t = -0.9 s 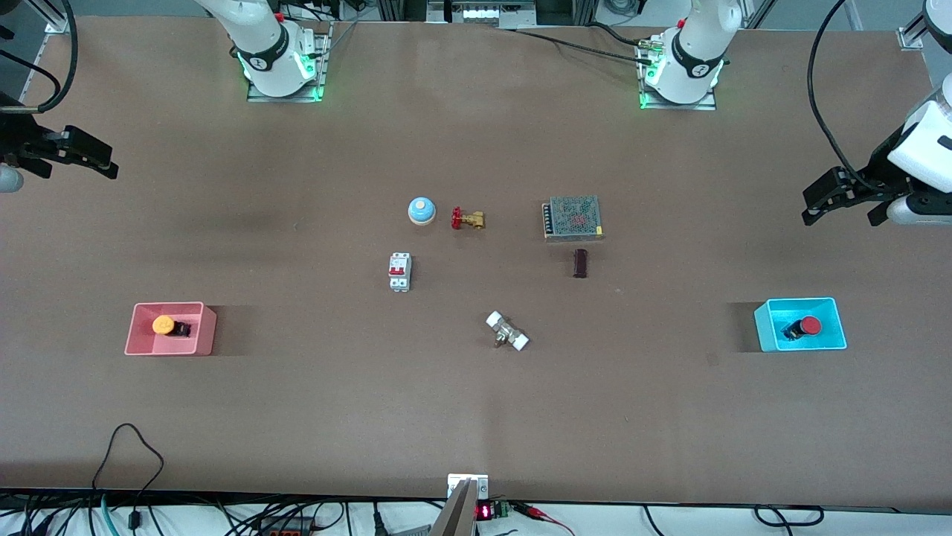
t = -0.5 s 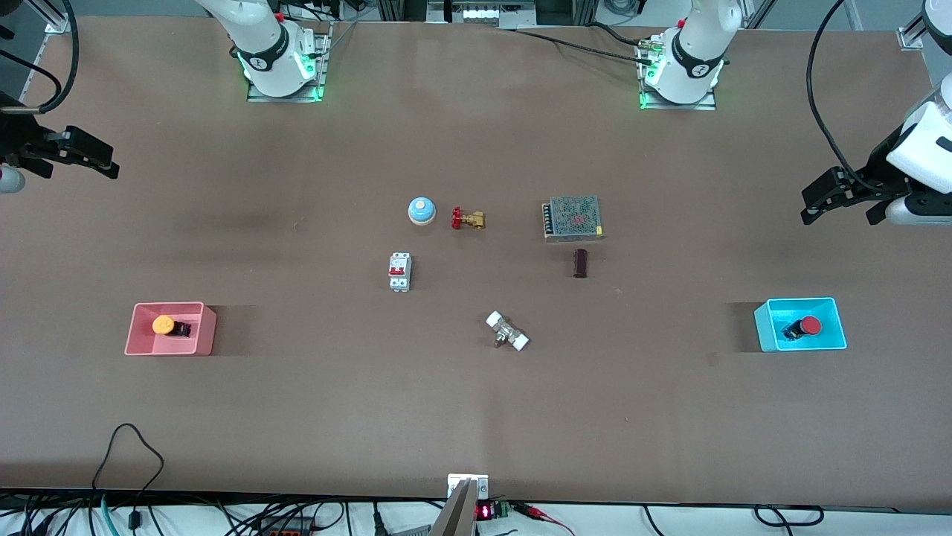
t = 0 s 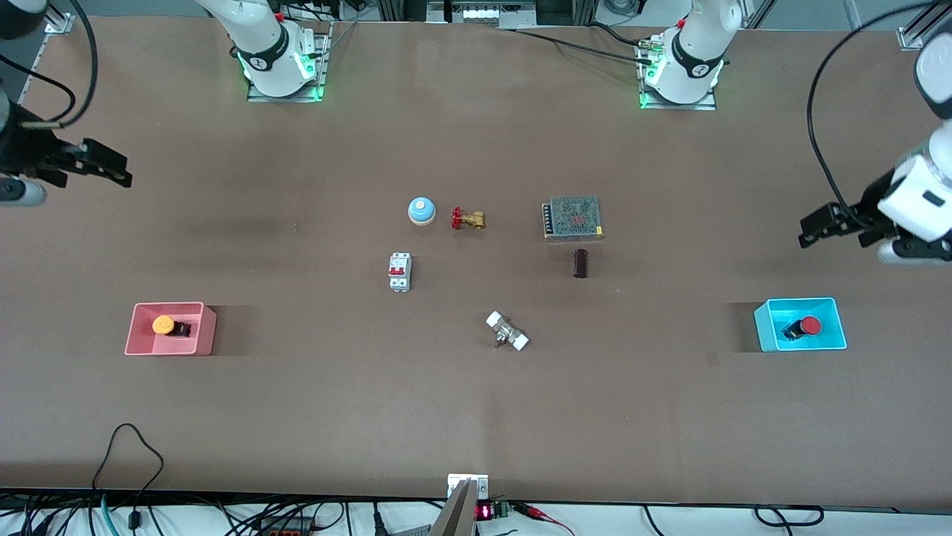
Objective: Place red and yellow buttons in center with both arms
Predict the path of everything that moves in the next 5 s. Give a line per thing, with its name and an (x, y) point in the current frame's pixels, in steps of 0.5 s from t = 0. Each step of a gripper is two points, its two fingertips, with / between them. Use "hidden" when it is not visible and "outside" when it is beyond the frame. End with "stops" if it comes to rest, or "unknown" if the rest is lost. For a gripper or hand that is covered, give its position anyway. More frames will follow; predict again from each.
yellow push button: (171, 326) (171, 326) (171, 326) (171, 326) (171, 326) (171, 326) (171, 326) (187, 322) (224, 314) (260, 306) (319, 296)
red push button: (803, 328) (803, 328) (803, 328) (803, 328) (804, 327) (809, 324) (813, 320) (783, 317) (712, 313) (640, 309) (621, 309)
robot's left gripper: (803, 243)/(859, 243) (825, 287)/(876, 288) (808, 310)/(852, 309) (795, 324)/(837, 325) (792, 324)/(828, 325) (799, 325)/(817, 325) (817, 321)/(837, 322) (772, 317)/(792, 318) (682, 308)/(701, 307) (629, 309)/(647, 306) (614, 308)/(633, 305)
robot's right gripper: (66, 182)/(126, 182) (100, 257)/(153, 258) (131, 314)/(178, 316) (142, 327)/(185, 330) (142, 327)/(185, 328) (146, 325)/(188, 325) (152, 324)/(188, 324) (160, 328)/(178, 327) (145, 326)/(165, 325) (234, 305)/(253, 303) (319, 291)/(337, 291)

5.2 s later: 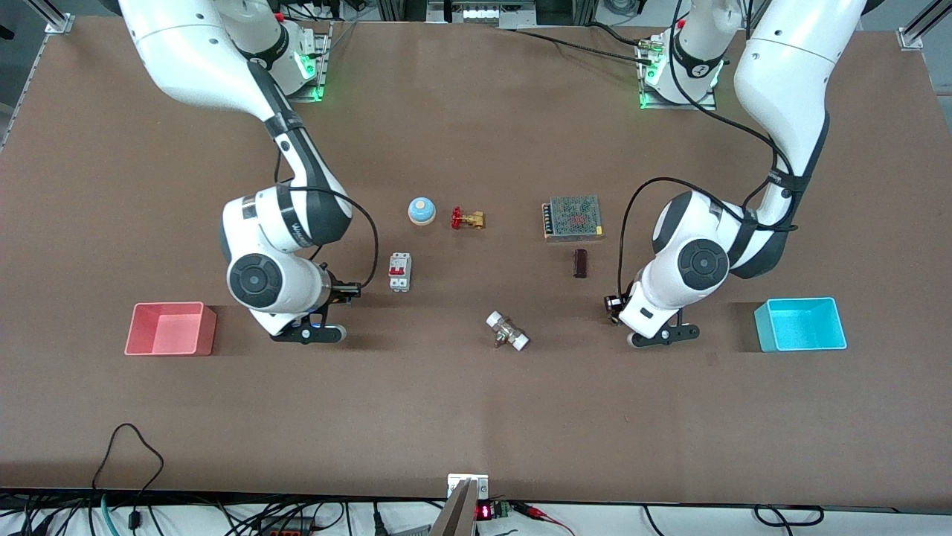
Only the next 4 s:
robot's left gripper: (613, 309)/(637, 305) (645, 322)/(686, 314) (699, 318)/(745, 311) (739, 292)/(791, 288) (811, 238)/(868, 240) (829, 198)/(890, 202) (823, 190)/(884, 193) stops
robot's right gripper: (329, 292)/(347, 292) (340, 295)/(357, 297) (335, 295)/(364, 300) (307, 292)/(351, 299) (232, 270)/(282, 278) (89, 237)/(144, 239) (69, 201)/(125, 203) (60, 188)/(118, 190) (63, 188)/(121, 189)

